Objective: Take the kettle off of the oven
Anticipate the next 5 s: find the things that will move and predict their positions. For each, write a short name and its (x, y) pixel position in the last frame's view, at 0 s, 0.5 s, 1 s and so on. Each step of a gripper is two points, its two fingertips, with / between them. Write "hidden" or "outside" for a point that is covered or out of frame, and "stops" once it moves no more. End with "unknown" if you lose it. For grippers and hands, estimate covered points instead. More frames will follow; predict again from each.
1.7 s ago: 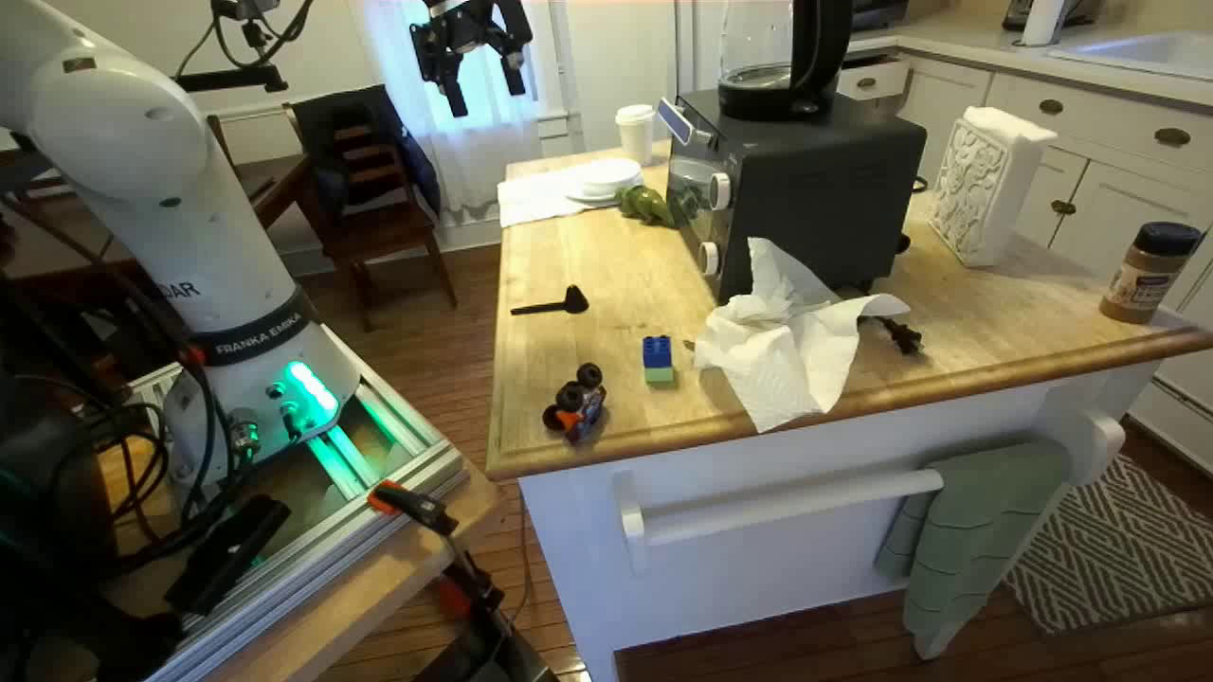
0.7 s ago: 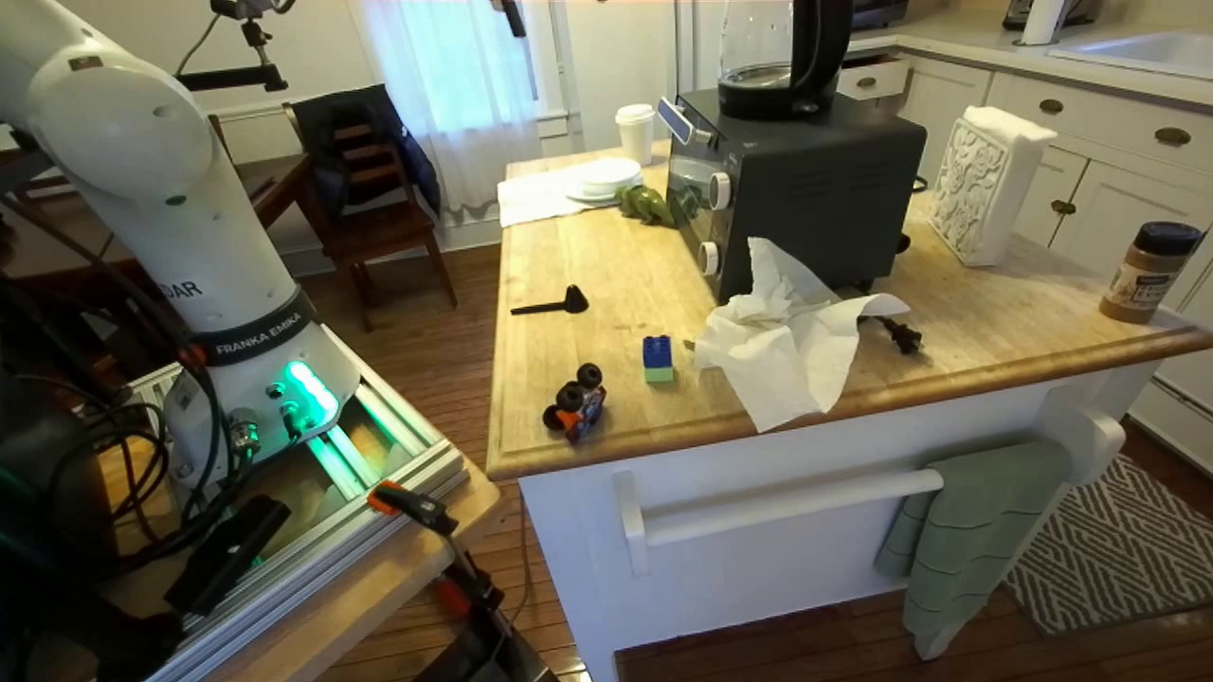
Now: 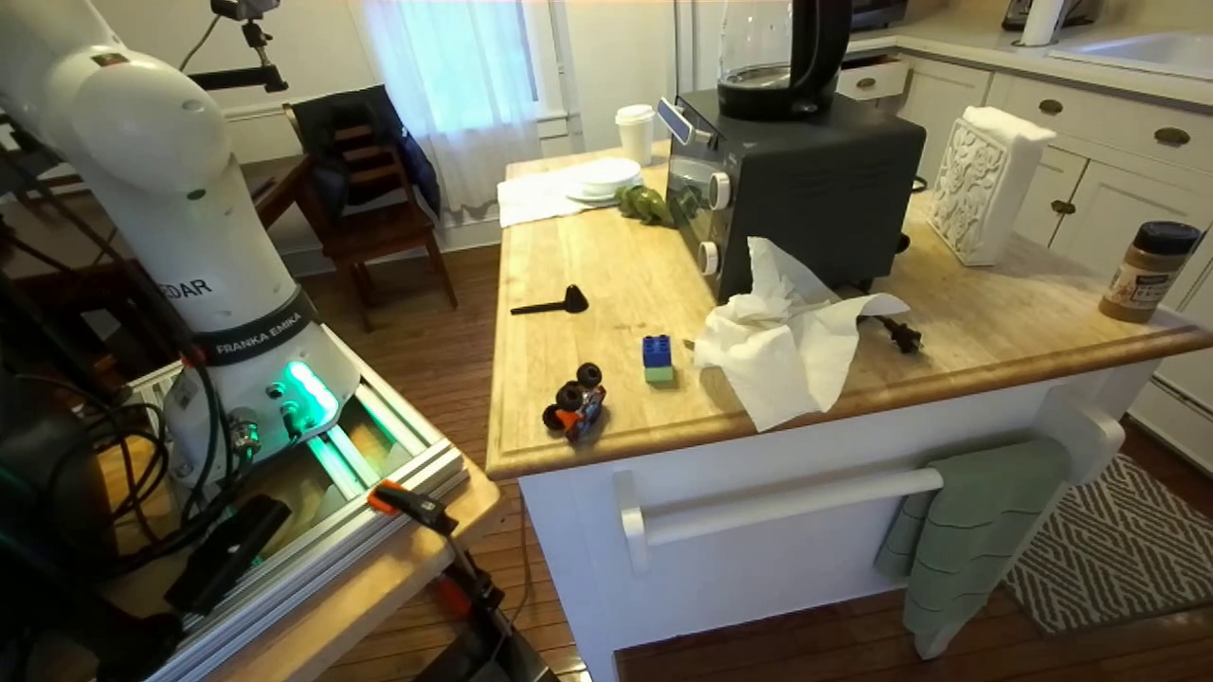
glass kettle with black handle: (783, 36) (783, 36) (783, 36) (783, 36) (780, 36) (777, 36) (780, 35) (784, 33) (785, 27) (780, 18) (774, 12)

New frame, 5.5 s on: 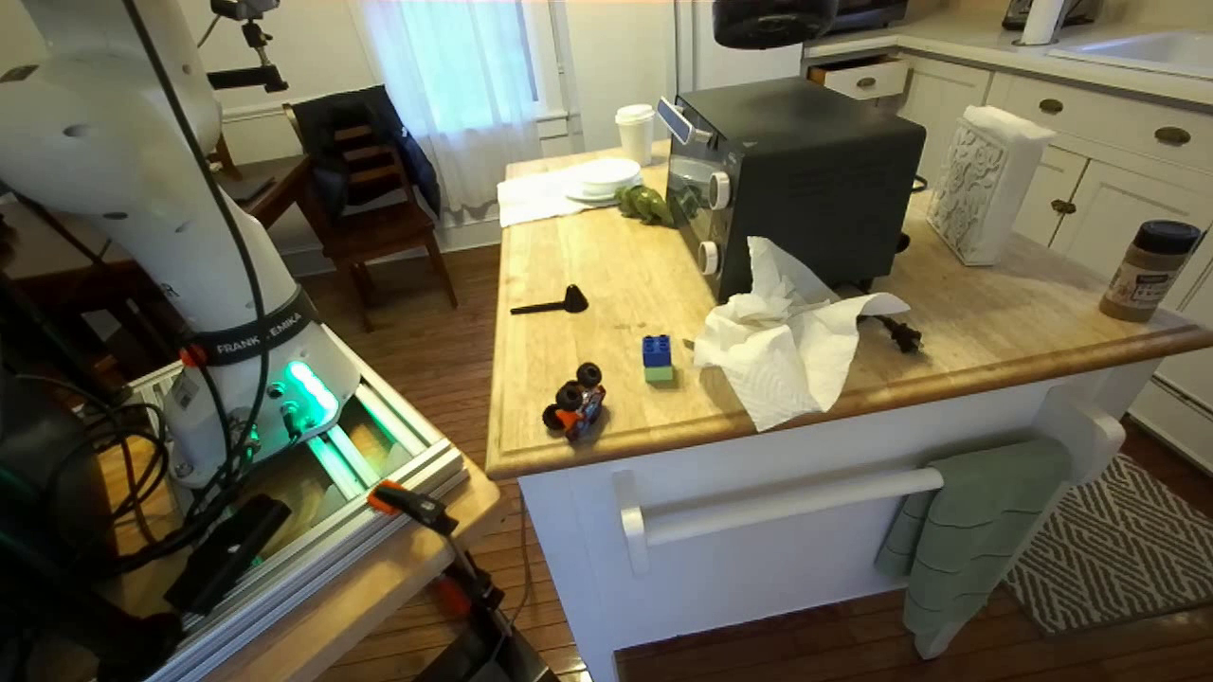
glass kettle with black handle: (771, 0) (763, 0) (763, 0) (773, 0) hidden (720, 0) (696, 0) (682, 2) (693, 12) (705, 29) (709, 49)
gripper: outside outside outside outside outside outside outside outside outside outside (727, 12)/(706, 13)

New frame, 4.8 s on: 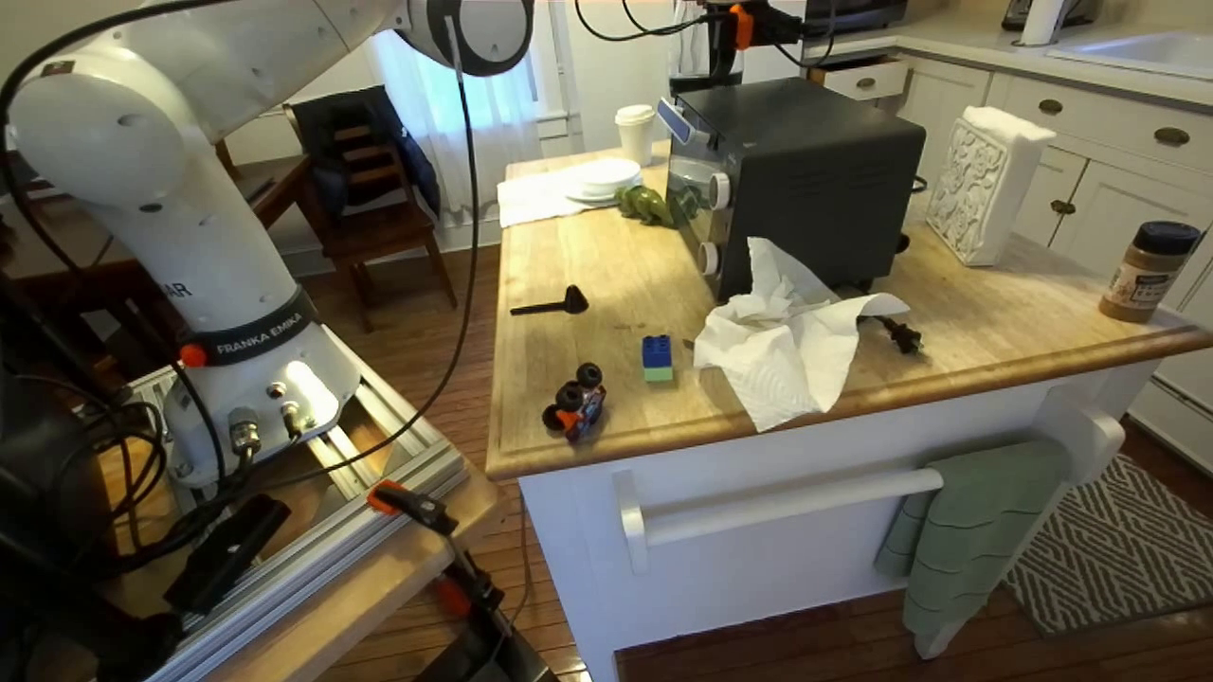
glass kettle with black handle: (707, 40) (713, 62) (718, 83) (719, 91) (721, 99) stops
gripper: (726, 4)/(705, 5) (731, 26)/(710, 28) (726, 50)/(706, 51) (729, 56)/(709, 58) (734, 58)/(714, 59) (738, 55)/(714, 55) (746, 33)/(704, 32) (755, 27)/(712, 24) (748, 21)/(705, 19) outside outside

